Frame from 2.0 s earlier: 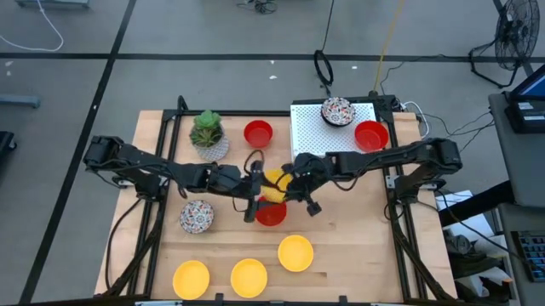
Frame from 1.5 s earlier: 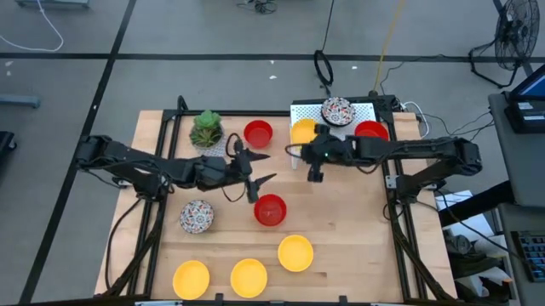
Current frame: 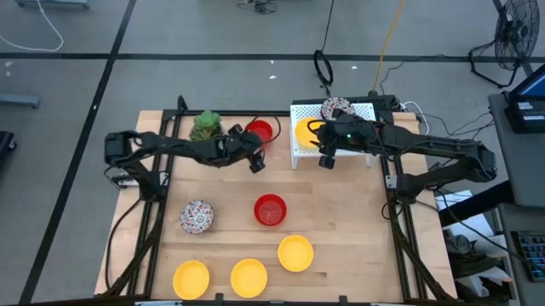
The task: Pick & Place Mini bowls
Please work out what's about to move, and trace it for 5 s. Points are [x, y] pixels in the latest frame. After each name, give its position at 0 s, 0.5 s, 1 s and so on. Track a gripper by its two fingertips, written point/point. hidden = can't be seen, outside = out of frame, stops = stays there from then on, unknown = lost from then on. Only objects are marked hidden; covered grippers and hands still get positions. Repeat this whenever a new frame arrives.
red mini bowl: [258, 133] [258, 133] [253, 137] [267, 163] [273, 178] [276, 190] [280, 201] [292, 191] [308, 175] [342, 145] [369, 130]
robot's left gripper: [256, 138]/[263, 148] [256, 138]/[262, 148] [260, 150]/[260, 151] [273, 174]/[273, 174] [276, 203]/[276, 203] [275, 211]/[275, 211] [277, 211]/[277, 212] [279, 209]/[279, 211] [287, 193]/[284, 209] [287, 185]/[286, 201] [287, 177]/[286, 191]
robot's right gripper: [310, 140]/[313, 131] [310, 139]/[313, 130] [309, 137]/[312, 129] [302, 159]/[301, 150] [295, 197]/[290, 185] [289, 212]/[282, 201] [288, 210]/[287, 208] [288, 209]/[288, 209] [304, 192]/[304, 192] [336, 159]/[336, 159] [363, 143]/[363, 143]

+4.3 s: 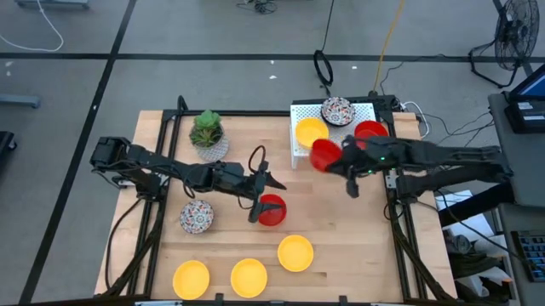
red mini bowl: [326, 156] [367, 130] [371, 131] [368, 133] hidden hidden hidden hidden [367, 136] stops
red mini bowl: [270, 210] [270, 210] [270, 210] [270, 210] [270, 210] [270, 210] [269, 208] [265, 198] [273, 196] [278, 203] [279, 207]
robot's left gripper: [287, 189]/[285, 206] [287, 181]/[286, 196] [286, 175]/[286, 189] [284, 177]/[284, 190] [280, 181]/[280, 194] [263, 207]/[260, 220] [260, 214]/[256, 226] [259, 211]/[258, 211] [272, 210]/[272, 211] [274, 217]/[274, 218] [274, 221]/[274, 221]
robot's right gripper: [325, 168]/[325, 168] [356, 142]/[356, 142] [361, 141]/[361, 141] [355, 144]/[355, 144] [353, 144]/[356, 139] [339, 150]/[341, 142] [337, 148]/[340, 141] [334, 145]/[336, 138] [311, 179]/[310, 169] [295, 203]/[291, 193] [292, 218]/[285, 209]

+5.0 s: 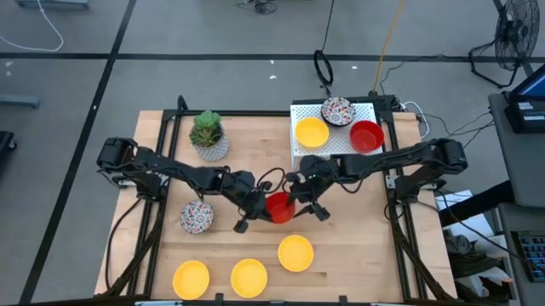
red mini bowl: [279, 207] [281, 209] [290, 197] [318, 172] [345, 147] [367, 128] [366, 132] stops
floral patterned mini bowl: [197, 216] [197, 216] [197, 216] [197, 216] [197, 216] [197, 216] [197, 216] [197, 216] [193, 215] [188, 214] [185, 216]
robot's left gripper: [274, 221]/[274, 221] [276, 219]/[275, 220] [284, 211]/[280, 220] [286, 204]/[282, 218] [284, 197]/[282, 209] [281, 199]/[280, 209] [276, 202]/[275, 212] [230, 221]/[234, 228] [216, 226]/[222, 233] [208, 214]/[215, 221] [204, 207]/[211, 213]
robot's right gripper: [292, 218]/[285, 209] [290, 220]/[289, 219] [297, 211]/[297, 211] [327, 168]/[327, 168] [357, 146]/[357, 146] [356, 139]/[356, 139] [355, 141]/[357, 137] [350, 135]/[356, 127] [347, 132]/[352, 124] stops

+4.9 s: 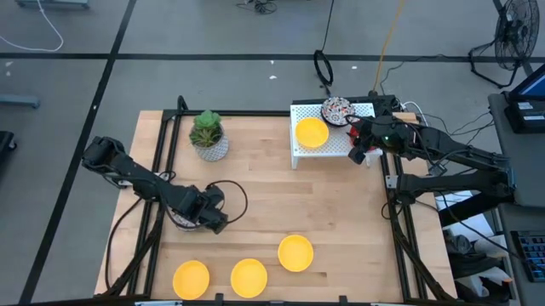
floral patterned mini bowl: [187, 214] [177, 221] [176, 221] [176, 224] hidden hidden [203, 202] [222, 198] [255, 192] [287, 185] [289, 185]
robot's left gripper: [209, 205]/[216, 212] [198, 209]/[206, 215] [183, 207]/[191, 213] [185, 223]/[194, 228] [183, 226]/[193, 229] [185, 225]/[193, 229] [197, 220]/[198, 222] [240, 205]/[240, 205] [269, 188]/[269, 188] [286, 199]/[286, 199] [290, 197]/[290, 199]
robot's right gripper: [347, 132]/[352, 124] [347, 132]/[352, 124] [346, 131]/[352, 123] [346, 131]/[352, 123] [346, 131]/[352, 123] [347, 132]/[352, 124] [347, 132]/[352, 124] [339, 135]/[343, 127] [321, 160]/[322, 150] [319, 173]/[320, 164] [317, 182]/[318, 173]

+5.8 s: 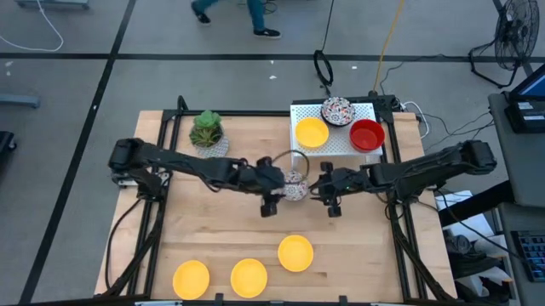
floral patterned mini bowl: [293, 185] [292, 187] [292, 184] [296, 184] [317, 148] [348, 101] [343, 103] [339, 107] stops
robot's left gripper: [285, 182]/[286, 194] [271, 172]/[273, 181] [271, 173]/[273, 181] [274, 171]/[276, 179] [274, 171]/[275, 180] [273, 171]/[274, 180] [269, 173]/[271, 182] [268, 173]/[270, 182] [249, 196]/[252, 204] [209, 245]/[215, 250] [185, 261]/[191, 266]
robot's right gripper: [309, 198]/[308, 189] [300, 207]/[297, 199] [297, 199]/[296, 194] [296, 200]/[296, 199] [312, 165]/[312, 165] [337, 115]/[337, 115] [332, 114]/[332, 114] [330, 115]/[332, 113] [331, 116]/[336, 109] [328, 118]/[333, 109] [326, 121]/[330, 113]

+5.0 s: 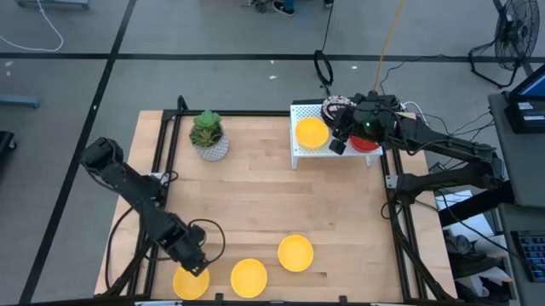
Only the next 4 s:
yellow mini bowl: [191, 280] [191, 277] [214, 250] [241, 217] [261, 199] [269, 200] stops
robot's left gripper: [185, 261]/[191, 266] [182, 258]/[188, 263] [205, 241]/[205, 241] [250, 206]/[250, 206] [259, 188]/[259, 188] [267, 187]/[267, 187] [266, 185]/[266, 186] [266, 185]/[266, 186] [253, 193]/[253, 195]
robot's right gripper: [326, 121]/[330, 113] [326, 121]/[330, 113] [325, 121]/[329, 114] [316, 143]/[318, 137] [306, 166]/[306, 158] [310, 171]/[310, 164] [311, 172]/[311, 165] [310, 171]/[310, 164] [301, 189]/[300, 182]

